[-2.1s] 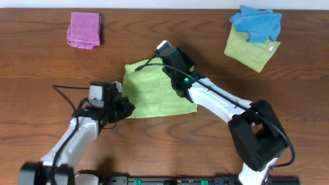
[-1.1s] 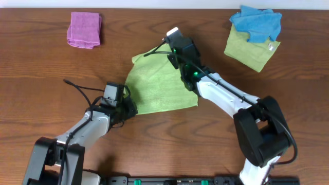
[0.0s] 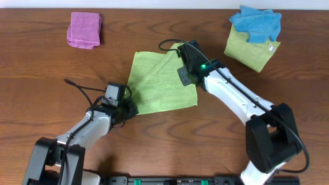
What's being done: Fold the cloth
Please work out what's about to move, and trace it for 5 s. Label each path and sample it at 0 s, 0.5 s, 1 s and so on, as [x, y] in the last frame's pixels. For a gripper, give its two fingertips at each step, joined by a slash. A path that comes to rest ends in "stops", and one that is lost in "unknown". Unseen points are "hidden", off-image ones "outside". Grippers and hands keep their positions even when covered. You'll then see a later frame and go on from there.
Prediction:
light green cloth: [162, 81] [162, 81] [163, 82] [164, 84] [167, 87] [166, 89] stops
robot's left gripper: [133, 109]/[134, 109] [133, 109]/[134, 109] [133, 109]/[134, 109] [134, 110]/[134, 109] [135, 113]/[136, 113] [137, 120]/[138, 120] [129, 110]/[135, 108] [125, 102]/[145, 98] [122, 106]/[142, 100] [117, 111]/[133, 102] [120, 118]/[134, 107]
robot's right gripper: [189, 72]/[189, 72] [191, 91]/[191, 91] [192, 100]/[192, 100] [194, 118]/[194, 118] [199, 124]/[199, 124] [200, 116]/[200, 116] [201, 110]/[216, 108] [196, 110]/[221, 105] [193, 118]/[218, 113] [204, 124]/[221, 126] [197, 123]/[210, 128]

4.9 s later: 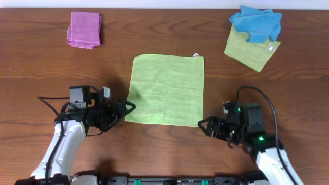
light green cloth: [166, 90] [166, 90] [166, 90] [166, 90] [166, 90] [166, 90] [167, 89] [170, 83] [171, 74] [171, 71] [171, 69]
robot's left gripper: [120, 118]/[135, 107] [116, 121]/[131, 109] [118, 118]/[132, 106] [124, 114]/[136, 103] [128, 115]/[137, 106] [129, 115]/[137, 107] [132, 114]/[132, 114] [134, 87]/[135, 87] [137, 73]/[137, 72] [138, 52]/[139, 52] [138, 60]/[138, 60]
robot's right gripper: [199, 124]/[212, 128] [195, 123]/[206, 128] [192, 120]/[202, 125] [192, 120]/[201, 124] [194, 120]/[202, 125] [192, 118]/[198, 122] [196, 125]/[196, 125] [202, 106]/[202, 106] [205, 85]/[205, 85] [205, 59]/[205, 59] [205, 65]/[205, 65]

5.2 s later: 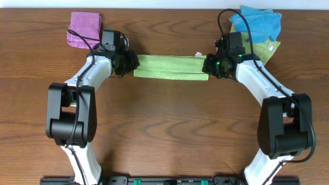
light green cloth: [171, 67] [171, 67] [171, 67] [171, 68] [171, 68] [171, 69] [171, 70] [171, 70] [170, 69] [169, 69] [163, 69]
robot's left gripper: [138, 64]/[138, 63] [129, 68]/[142, 62] [139, 57]/[139, 57] [145, 62]/[145, 62] [143, 66]/[144, 66] [142, 72]/[142, 72] stops
robot's right gripper: [205, 67]/[205, 67] [199, 68]/[215, 74] [216, 66]/[216, 66] [218, 69]/[218, 69] [210, 63]/[226, 67] [203, 66]/[216, 73] [198, 66]/[210, 72] [194, 66]/[202, 73] [198, 68]/[198, 69] [197, 69]/[197, 69] [178, 65]/[178, 65]

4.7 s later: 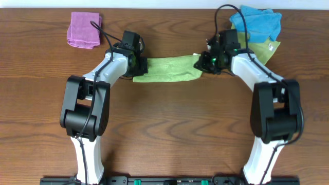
light green cloth: [169, 69] [160, 69] [159, 69] [156, 69] [149, 70] [148, 70] [146, 70] stops
robot's left gripper: [143, 71]/[143, 71] [143, 71]/[143, 71] [144, 61]/[144, 61] [100, 57]/[101, 57] [76, 68]/[76, 68] [77, 68]/[77, 68] [77, 69]/[77, 68] [77, 70]/[78, 69] [77, 70]/[78, 69] [77, 71]/[78, 71] [76, 73]/[79, 71]
robot's right gripper: [193, 64]/[193, 64] [172, 64]/[172, 64] [171, 64]/[171, 64] [162, 66]/[162, 66] [150, 64]/[150, 64] [146, 71]/[146, 71] [148, 66]/[148, 66] [142, 68]/[142, 68] [121, 83]/[140, 73] [133, 67]/[151, 59] [141, 70]/[141, 70]

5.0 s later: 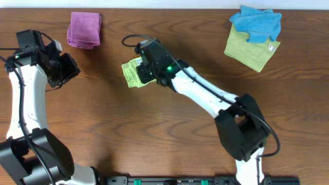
light green cloth: [144, 70] [144, 70] [144, 70] [144, 70] [144, 70] [147, 69] [152, 68] [137, 54] [110, 33] [83, 11] [83, 10]
robot's left gripper: [76, 73]/[79, 71] [74, 76]/[85, 69] [80, 76]/[92, 69] [102, 93]/[114, 86] [114, 80]/[127, 73] [127, 76]/[140, 67] [136, 70]/[143, 65] [141, 70]/[141, 70] [122, 12]/[122, 12] [67, 3]/[68, 3] [55, 0]/outside
robot's right gripper: [141, 70]/[141, 70] [136, 77]/[136, 77] [128, 83]/[147, 73] [190, 55]/[220, 45] [238, 112]/[273, 110] [233, 113]/[266, 113] [230, 112]/[263, 112] [223, 107]/[255, 105] [226, 101]/[258, 102] [227, 96]/[259, 98] [224, 97]/[255, 98]

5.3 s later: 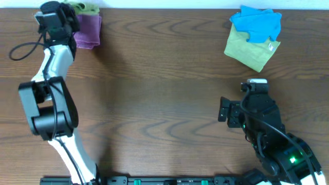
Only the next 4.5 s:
light green cloth: [82, 9] [84, 18] [85, 25] stops
robot's left gripper: [67, 6]/[67, 6] [72, 22]/[72, 22] [79, 39]/[73, 17] [66, 51]/[67, 27] [79, 70]/[103, 58] [95, 67]/[123, 62] [84, 69]/[113, 65] [48, 63]/[82, 55] [32, 93]/[69, 89] [70, 107]/[99, 107]
robot's right gripper: [221, 98]/[252, 99] [219, 99]/[250, 99] [217, 97]/[248, 96] [215, 96]/[244, 95] [213, 95]/[243, 94] [214, 98]/[244, 97] stops

